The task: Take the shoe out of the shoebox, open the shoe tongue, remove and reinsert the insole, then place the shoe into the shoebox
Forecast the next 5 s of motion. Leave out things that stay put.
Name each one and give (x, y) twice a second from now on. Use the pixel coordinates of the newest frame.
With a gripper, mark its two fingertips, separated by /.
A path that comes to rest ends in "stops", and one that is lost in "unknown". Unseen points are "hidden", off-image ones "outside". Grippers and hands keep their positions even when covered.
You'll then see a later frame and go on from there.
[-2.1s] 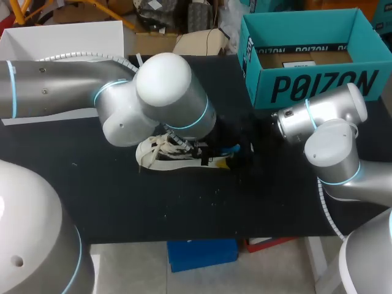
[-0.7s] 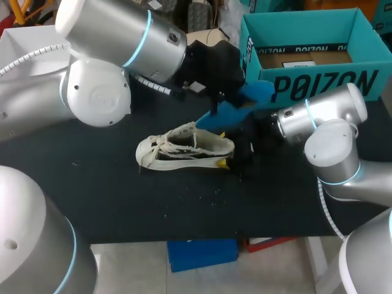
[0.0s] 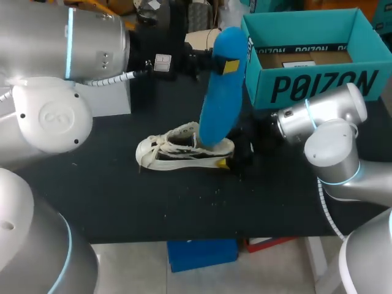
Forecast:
blue and white insole: (223, 87) (233, 83) (242, 78) (247, 71) (257, 58) (255, 58) stops
robot's left gripper: (237, 63)/(239, 65) (240, 42)/(241, 42) (243, 53)/(243, 55) (250, 44)/(250, 45) (260, 26)/(260, 27) (261, 27)/(261, 29) (258, 27)/(258, 29) stops
robot's right gripper: (216, 164)/(215, 145) (216, 164)/(215, 145) (216, 164)/(215, 145) (216, 164)/(215, 145) (216, 164)/(215, 145) (216, 164)/(215, 145) (216, 164)/(215, 145) (228, 167)/(226, 145) (234, 160)/(231, 137) (232, 156)/(230, 132) (229, 152)/(226, 128)

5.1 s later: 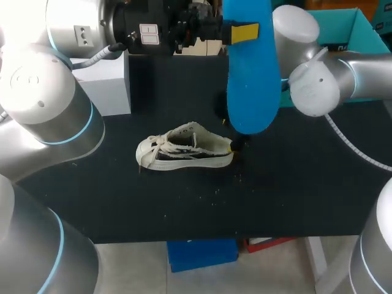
robot's right gripper: (229, 152)/(225, 128) (223, 151)/(219, 127) (222, 155)/(219, 131) (217, 151)/(215, 126) (218, 153)/(214, 128) (220, 158)/(217, 134) (222, 164)/(220, 141) (226, 164)/(224, 141) (227, 148)/(223, 124) (215, 147)/(210, 122) (205, 145)/(200, 122)

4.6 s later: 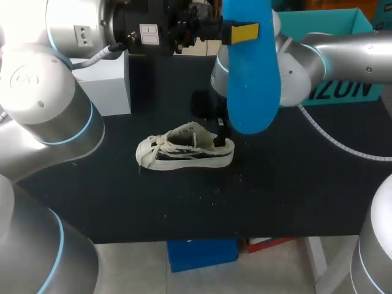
black and white canvas shoe: (185, 149) (185, 149) (185, 149) (186, 146) (186, 145) (203, 129) (219, 112) (215, 123) (203, 130) (199, 134) (200, 139)
robot's right gripper: (214, 147)/(208, 123) (203, 145)/(198, 122) (196, 143)/(194, 126) (194, 136)/(194, 135) (195, 135)/(195, 134) (212, 102)/(212, 102) (229, 104)/(230, 103) (225, 118)/(226, 118) (211, 127)/(212, 128) (205, 128)/(206, 128) (200, 133)/(212, 134)

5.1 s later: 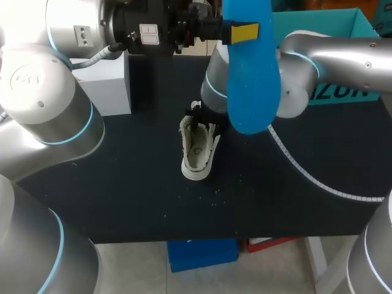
blue and white insole: (252, 58) (252, 58) (252, 58) (252, 58) (252, 58) (251, 57) (247, 62) (243, 84) (240, 104) (228, 124) (217, 137)
robot's left gripper: (257, 28)/(257, 29) (257, 28)/(257, 29) (257, 28)/(257, 29) (257, 28)/(257, 29) (257, 28)/(257, 29) (257, 28)/(257, 29) (253, 41)/(253, 43) (245, 62)/(245, 65) (249, 88)/(249, 92) (227, 124)/(226, 127) (221, 131)/(220, 134)
robot's right gripper: (196, 131)/(213, 133) (190, 116)/(217, 123) (202, 103)/(222, 116) (212, 89)/(226, 109) (222, 72)/(230, 97) (229, 69)/(230, 95) stops

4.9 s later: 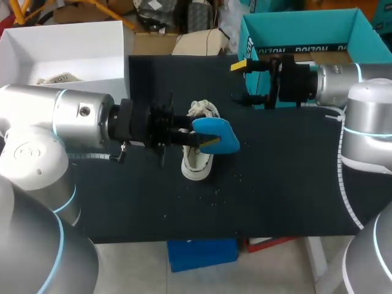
blue and white insole: (217, 136) (217, 143) (216, 142) (213, 140) (212, 133) (212, 127) (212, 114) (214, 100) stops
robot's left gripper: (221, 130)/(220, 134) (222, 141)/(222, 145) (219, 150)/(219, 153) (218, 154)/(218, 156) (220, 155)/(220, 157) (219, 159)/(219, 160) (218, 133)/(218, 135) (221, 121)/(220, 123) stops
robot's right gripper: (230, 70)/(229, 95) (230, 69)/(229, 95) (230, 70)/(229, 95) (230, 70)/(229, 95) (230, 70)/(229, 95) (230, 70)/(229, 95) (230, 70)/(229, 95) (230, 70)/(229, 95) (227, 77)/(226, 101) (214, 96)/(215, 105) (215, 95)/(215, 102)

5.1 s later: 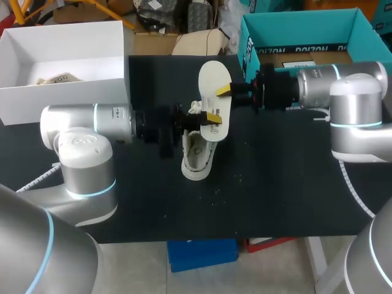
robot's left gripper: (221, 121)/(220, 123) (220, 123)/(218, 128) (199, 133)/(183, 149) (195, 122)/(170, 134) (206, 118)/(174, 128) (221, 114)/(186, 123) (225, 119)/(188, 124) (229, 105)/(193, 109) (223, 77)/(189, 80) (226, 57)/(194, 61) (231, 63)/(198, 66)

